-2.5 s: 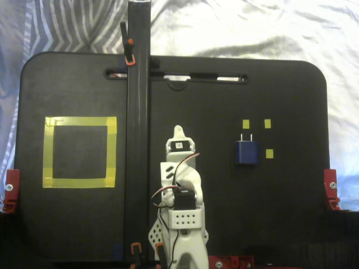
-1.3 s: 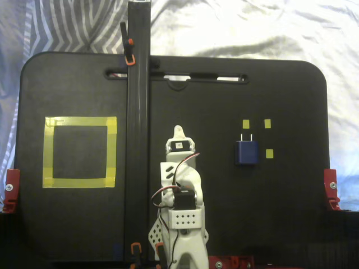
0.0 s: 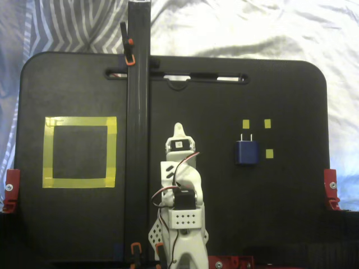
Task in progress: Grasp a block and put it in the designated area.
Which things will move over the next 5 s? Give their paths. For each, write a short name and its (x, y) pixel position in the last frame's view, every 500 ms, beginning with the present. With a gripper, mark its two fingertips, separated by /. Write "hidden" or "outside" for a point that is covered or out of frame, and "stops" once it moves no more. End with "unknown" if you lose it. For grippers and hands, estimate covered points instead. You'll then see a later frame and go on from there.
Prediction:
white robot gripper: (178, 123)/(178, 126) (189, 116)/(191, 118) (202, 105)/(205, 106) (218, 123)/(222, 124) (245, 141)/(249, 142) (258, 145)/(262, 146) (263, 147)/(268, 149) (237, 149)/(266, 149) (230, 149)/(264, 150) (223, 152)/(259, 154) (229, 152)/(258, 154)

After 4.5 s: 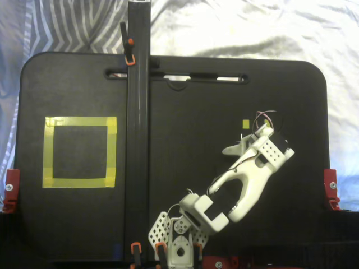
blue plug charger: (247, 151) (247, 151) (247, 151) (241, 146) (234, 141) (212, 125) (173, 115) hidden hidden (85, 146) (84, 147)
white robot gripper: (223, 152)/(259, 154) (229, 152)/(258, 154) (235, 153)/(257, 154) (228, 148)/(251, 148) (220, 142)/(245, 143) (197, 126)/(223, 127) (159, 116)/(185, 116) (119, 121)/(145, 119) (88, 137)/(113, 134) (74, 146)/(99, 144) (71, 149)/(95, 146)

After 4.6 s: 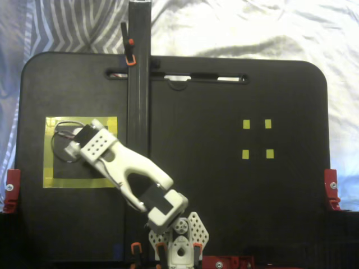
white robot gripper: (72, 148)/(96, 145) (71, 149)/(95, 146) (69, 150)/(94, 147) (64, 148)/(94, 147) (55, 145)/(92, 144) (51, 140)/(87, 136) (67, 135)/(83, 133) (89, 117)/(94, 116) (113, 93)/(117, 92) (155, 82)/(159, 82) (174, 84)/(177, 85)

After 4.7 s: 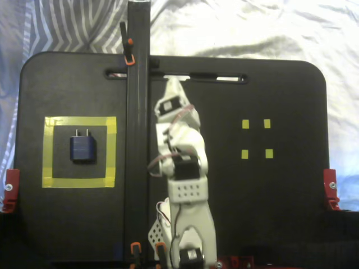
white robot gripper: (172, 77)/(176, 77) (176, 89)/(178, 89) (179, 100)/(180, 101) (182, 111)/(182, 113) (181, 119)/(181, 121) (181, 125)/(181, 127) stops

